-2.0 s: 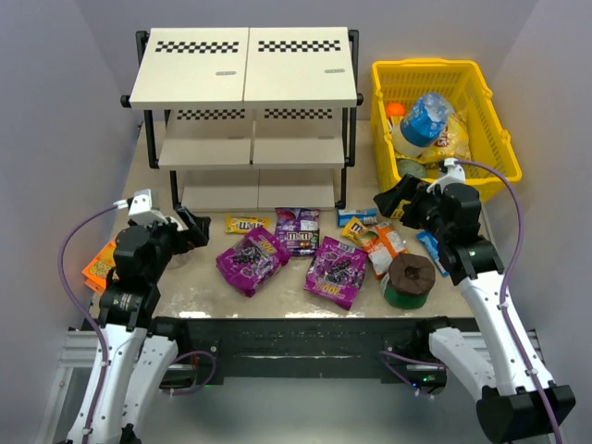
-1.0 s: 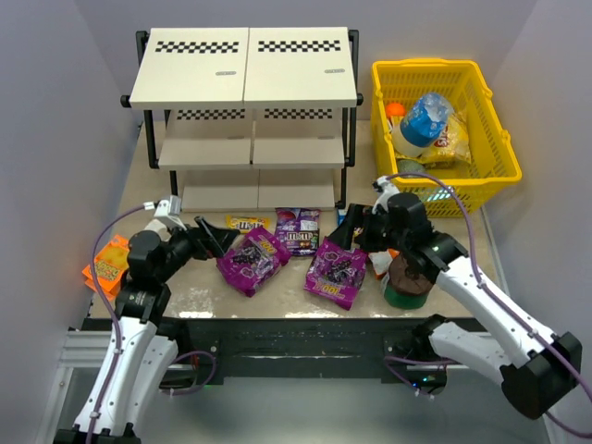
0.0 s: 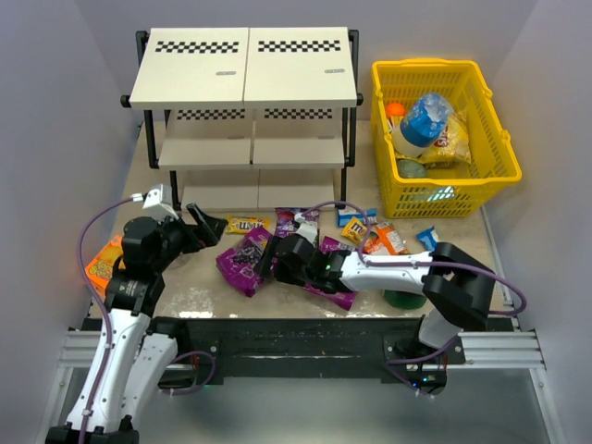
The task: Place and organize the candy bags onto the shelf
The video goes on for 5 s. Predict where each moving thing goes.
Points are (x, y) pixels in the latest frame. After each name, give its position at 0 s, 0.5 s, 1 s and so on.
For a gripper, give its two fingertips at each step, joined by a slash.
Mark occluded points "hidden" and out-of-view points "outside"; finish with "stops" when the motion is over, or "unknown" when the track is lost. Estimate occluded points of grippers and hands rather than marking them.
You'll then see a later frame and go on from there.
purple grape candy bag: (253, 261) (251, 260) (263, 256) (266, 223) (254, 166) (251, 93) (289, 56) (294, 56) (297, 57) (293, 51) (292, 47)
robot's left gripper: (200, 226)/(226, 221) (198, 229)/(224, 223) (192, 230)/(219, 223) (185, 233)/(214, 226) stops
robot's right gripper: (255, 268)/(280, 274) (260, 268)/(264, 269) (272, 263)/(273, 264) (272, 226)/(273, 225) (262, 190)/(262, 190) (261, 105)/(261, 105) (306, 65)/(307, 64) (309, 49)/(334, 44) (318, 42)/(351, 42) (281, 68)/(314, 66) (303, 75)/(305, 75)

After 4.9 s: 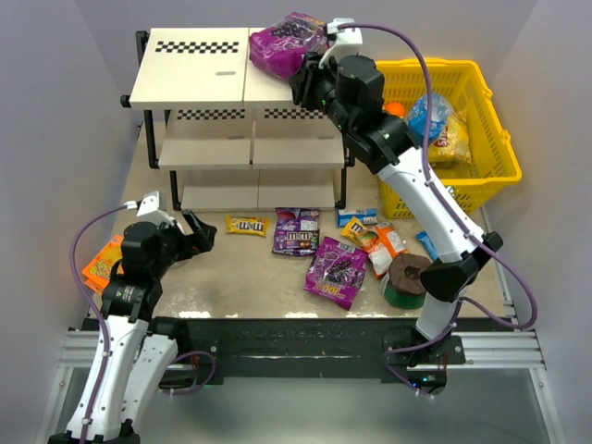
purple grape candy bag: (290, 47) (296, 46) (295, 45) (295, 44) (300, 47) (311, 48) (317, 49) (314, 50) (310, 49) (307, 50) (304, 51)
robot's right gripper: (292, 76)/(304, 75) (324, 72)/(324, 72) (304, 72)/(321, 68) (295, 75)/(299, 74) (317, 75)/(317, 75) (324, 78)/(356, 74) (341, 23)/(377, 30) (328, 32)/(351, 39) (326, 34)/(338, 33) (319, 35)/(329, 32) (319, 34)/(340, 32)

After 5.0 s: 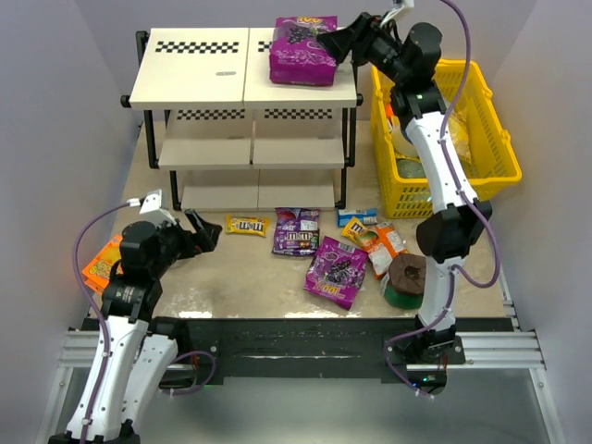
purple grape candy bag: (336, 272) (336, 272) (336, 272) (336, 272) (335, 272) (327, 267) (312, 240) (279, 179) (225, 78) (220, 47) (204, 45)
robot's left gripper: (192, 232)/(220, 226) (217, 225)/(239, 226) (275, 249)/(295, 254) (306, 251)/(328, 258) (316, 254)/(329, 258) (324, 257)/(324, 257) (309, 228)/(309, 228) (268, 168)/(268, 168) (207, 65)/(207, 65) (204, 24)/(204, 24) (174, 24)/(174, 24)
robot's right gripper: (318, 36)/(337, 33) (370, 28)/(400, 32) (385, 147)/(413, 155) (377, 184)/(405, 191) (378, 193)/(406, 200) (377, 195)/(405, 202) (374, 196)/(400, 203) (373, 193)/(399, 200) (369, 191)/(395, 198) stops

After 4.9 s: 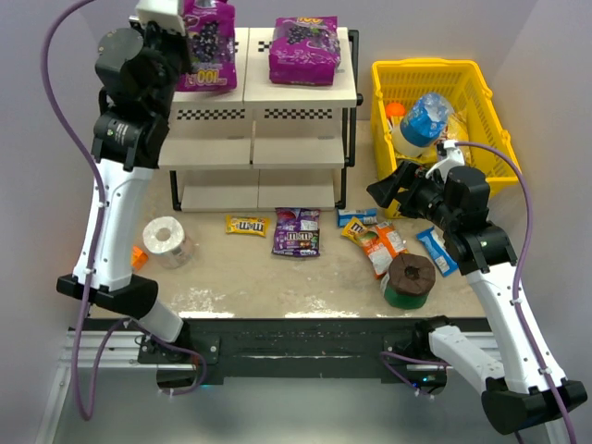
robot's left gripper: (183, 24)/(183, 24) (177, 27)/(189, 30) (153, 15)/(191, 18) (202, 15)/(236, 26) (214, 41)/(248, 49) (199, 46)/(233, 52) (185, 43)/(228, 51) (196, 83)/(234, 97) (233, 204)/(257, 208) (248, 234)/(268, 230) (254, 241)/(274, 237)
robot's right gripper: (370, 187)/(396, 194) (369, 186)/(395, 194) (369, 187)/(395, 195) (369, 189)/(394, 196) (370, 189)/(395, 196) (369, 190)/(394, 198) (369, 190)/(394, 198) (368, 193)/(395, 199) (340, 225)/(364, 230) (317, 236)/(336, 239) (316, 241)/(321, 242)

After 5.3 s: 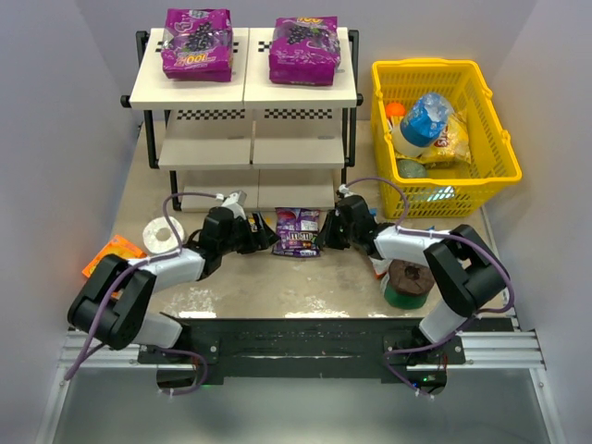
purple-brown M&M's packet: (297, 239) (298, 239) (293, 231) (286, 219) (243, 179) (200, 158) (183, 139) (181, 131) (183, 134) stops
robot's left gripper: (261, 240)/(279, 237) (279, 239)/(291, 238) (290, 240)/(291, 240) (279, 224)/(281, 224) (233, 186)/(234, 186) (194, 168)/(195, 167) (177, 146)/(177, 145) (179, 131)/(179, 129) (181, 141)/(182, 138) (176, 148)/(181, 126) (169, 159)/(178, 135)
robot's right gripper: (316, 241)/(319, 241) (316, 241)/(319, 241) (314, 240)/(323, 241) (325, 224)/(345, 228) (331, 224)/(350, 227) (332, 223)/(352, 227) (333, 224)/(353, 228) stops

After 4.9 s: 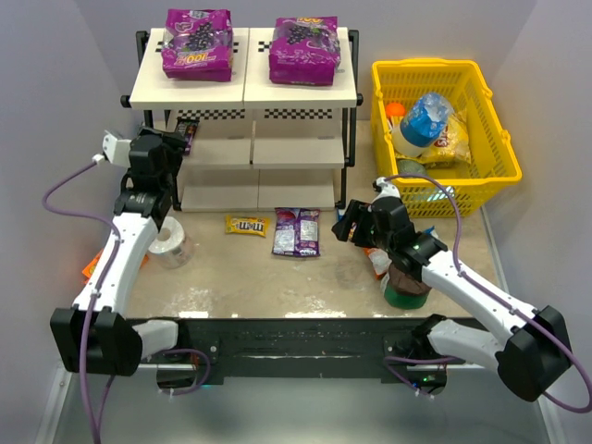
yellow M&M's packet: (247, 225) (247, 225) (247, 225) (247, 225) (249, 223) (255, 232) (267, 256) (276, 277) stops
purple and white candy pouch: (297, 232) (297, 232) (297, 232) (297, 232) (297, 232) (299, 232) (305, 237) stops
robot's left gripper: (170, 158)/(178, 134) (189, 179)/(213, 166) (223, 225)/(241, 220) (222, 231)/(235, 226) (230, 227)/(231, 227) (238, 241)/(238, 241) (257, 269)/(257, 269) (249, 279)/(256, 278) (246, 282)/(256, 280) (253, 280)/(264, 276) (258, 279)/(261, 278)
robot's right gripper: (334, 228)/(354, 232) (332, 224)/(358, 229) (324, 231)/(342, 234) (318, 234)/(336, 237) (319, 234)/(337, 237) (317, 236)/(335, 239) (290, 262)/(305, 260) (277, 262)/(287, 260) (286, 273)/(289, 273) (288, 278)/(289, 278) (288, 278)/(289, 278)

